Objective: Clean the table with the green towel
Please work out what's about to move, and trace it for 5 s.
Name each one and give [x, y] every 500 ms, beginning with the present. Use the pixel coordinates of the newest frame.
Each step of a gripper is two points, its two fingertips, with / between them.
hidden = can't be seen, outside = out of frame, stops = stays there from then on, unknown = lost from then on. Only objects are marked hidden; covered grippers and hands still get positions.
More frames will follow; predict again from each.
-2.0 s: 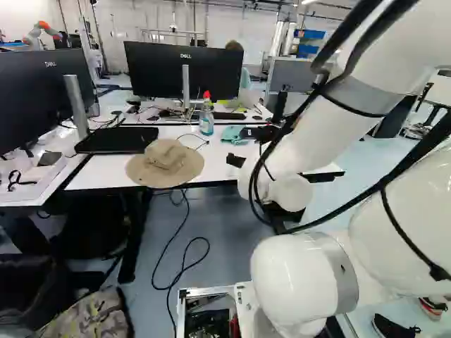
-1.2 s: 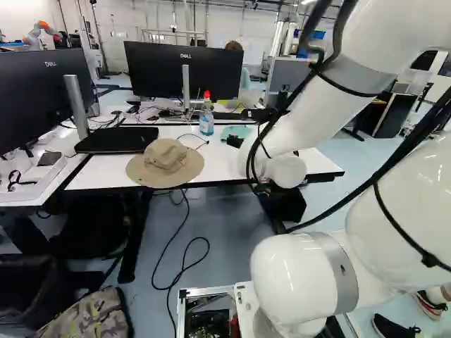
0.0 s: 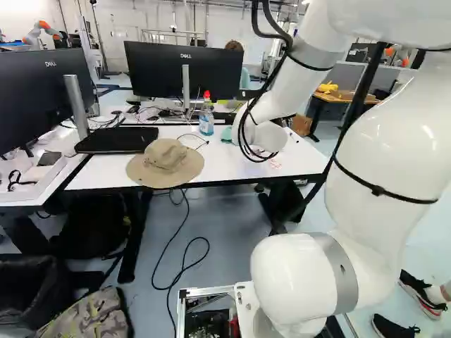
robot's right gripper: [230, 117]/[257, 117] [228, 114]/[254, 114] [226, 111]/[251, 111] [225, 108]/[248, 108] [225, 108]/[248, 108] [225, 114]/[248, 115] [226, 122]/[248, 123] [226, 130]/[247, 132] stops

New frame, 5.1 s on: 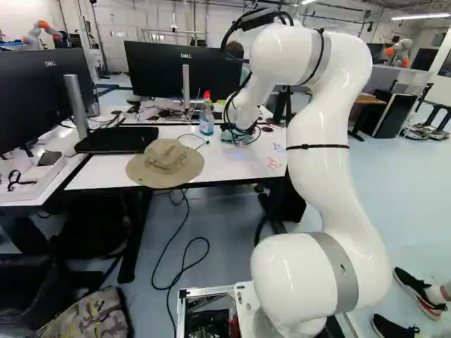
green towel: [235, 134] [235, 134] [235, 134] [235, 132] [235, 128] [235, 125] [237, 125] [244, 128] [254, 130] [262, 132] [270, 133]
robot's right gripper: [225, 131]/[247, 133] [230, 132]/[241, 133] [235, 133]/[236, 133] [235, 128]/[237, 128] [236, 122]/[237, 122] [236, 116]/[237, 116] [238, 118]/[239, 118] [246, 120]/[247, 120] [256, 122]/[257, 122] [266, 123]/[268, 124] [275, 123]/[277, 124]

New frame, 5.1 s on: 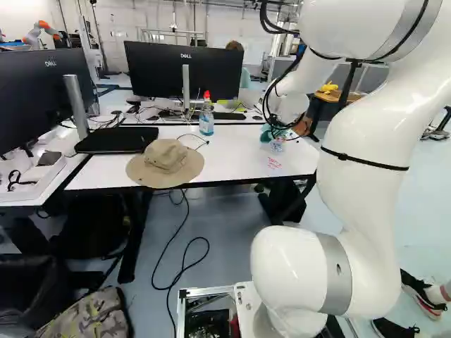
green towel: [272, 134] [271, 138] [271, 141] [271, 143] [270, 145] [269, 147] [277, 148] [283, 147] [280, 145] [274, 143] [270, 146]
robot's right gripper: [276, 124]/[277, 125] [275, 130]/[276, 131] [274, 132]/[276, 133] [273, 136]/[275, 137] [272, 143]/[273, 143] [273, 145]/[274, 145] [282, 147]/[283, 147] [289, 145]/[290, 145] [285, 141]/[286, 141] [277, 140]/[278, 140] [272, 143]/[273, 143]

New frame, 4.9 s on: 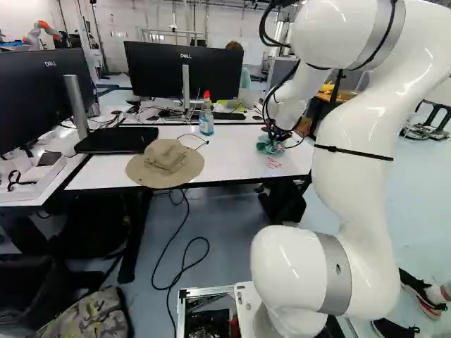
robot's right gripper: [273, 142]/[274, 142] [273, 146]/[274, 147] [281, 147]/[283, 147] [283, 143]/[285, 144] [279, 139]/[280, 139] [271, 136]/[272, 136] [269, 138]/[270, 139] [276, 142]/[278, 142] [284, 143]/[285, 143] [276, 140]/[277, 140] [267, 138]/[268, 138]

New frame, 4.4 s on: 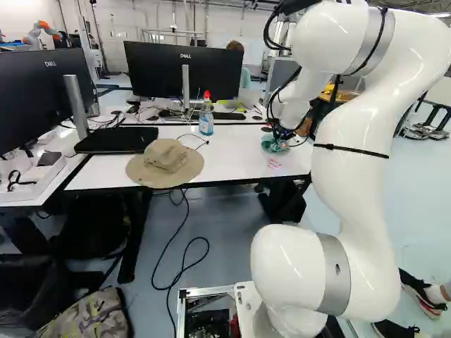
green towel: [275, 144] [270, 144] [266, 145] [261, 146] [262, 144] [263, 141] [263, 139] [258, 142] [253, 146] [251, 149] [251, 149]
robot's right gripper: [278, 140]/[279, 141] [268, 138]/[270, 138] [262, 140]/[263, 140] [264, 142]/[266, 143] [265, 137]/[267, 137] [266, 130]/[268, 131] [265, 130]/[266, 130] [260, 133]/[261, 133] [255, 137]/[256, 137] [252, 140]/[254, 140] [252, 140]/[254, 140]

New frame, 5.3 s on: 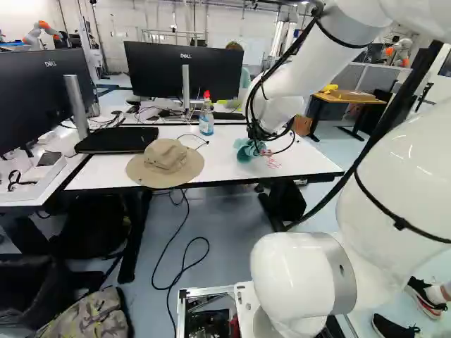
green towel: [251, 149] [252, 151] [259, 154] [260, 154] [260, 154] [262, 156] [265, 157] [265, 159] [265, 162] [265, 164] [264, 167]
robot's right gripper: [252, 140]/[254, 140] [254, 141]/[256, 142] [262, 144]/[264, 144] [262, 144]/[264, 144] [262, 144]/[264, 144] [266, 145]/[267, 145] [269, 147]/[270, 147] [268, 151]/[270, 152] [268, 152]/[269, 153] [267, 156]/[269, 156] [266, 160]/[268, 160]

